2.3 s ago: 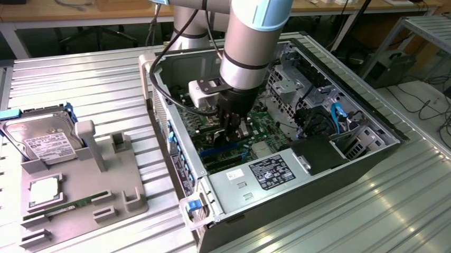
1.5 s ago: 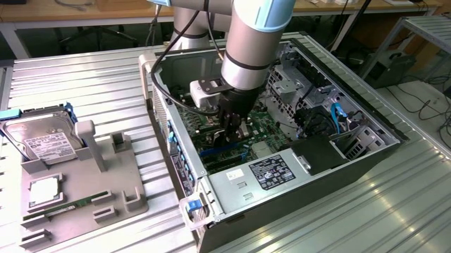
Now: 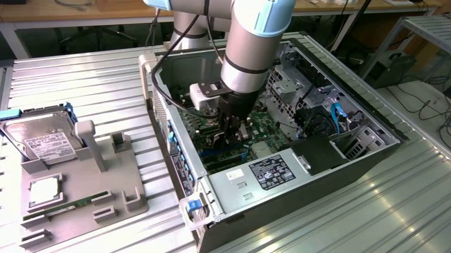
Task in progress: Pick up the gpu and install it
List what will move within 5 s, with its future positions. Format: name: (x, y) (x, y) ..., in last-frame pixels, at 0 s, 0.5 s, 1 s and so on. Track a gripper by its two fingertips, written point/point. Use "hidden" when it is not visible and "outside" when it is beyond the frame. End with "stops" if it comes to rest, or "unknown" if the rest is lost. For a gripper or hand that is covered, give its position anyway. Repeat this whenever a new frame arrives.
gripper: (221, 139)/(224, 145) (221, 140)/(224, 146) (220, 141)/(223, 147) (219, 142)/(222, 148) (219, 142)/(222, 148) (219, 142)/(222, 148) (219, 141)/(223, 149) (219, 138)/(224, 149) (220, 133)/(226, 144) (222, 127)/(228, 138) (223, 122)/(229, 133)

